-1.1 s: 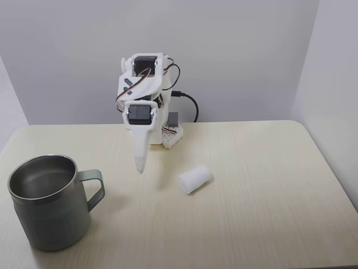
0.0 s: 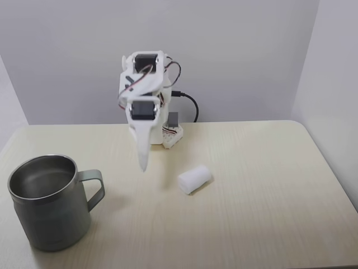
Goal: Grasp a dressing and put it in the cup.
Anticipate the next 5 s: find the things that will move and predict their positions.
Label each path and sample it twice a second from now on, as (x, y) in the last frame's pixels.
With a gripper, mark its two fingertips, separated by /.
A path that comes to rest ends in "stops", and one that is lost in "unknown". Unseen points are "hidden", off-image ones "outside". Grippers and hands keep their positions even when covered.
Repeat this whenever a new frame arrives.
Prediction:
white gauze dressing roll: (195, 179) (195, 179) (195, 179) (193, 178) (190, 177) (185, 164) (174, 134) (131, 131) (65, 145) (26, 154) hidden
white robot gripper: (144, 171)/(140, 159) (172, 133)/(162, 119) (199, 157)/(184, 142) (199, 166)/(184, 153) (198, 175)/(183, 164) (193, 170)/(179, 160) (184, 144)/(171, 134) (138, 142)/(130, 131) (68, 155)/(69, 145) (31, 162)/(36, 153) (43, 159)/(46, 152)

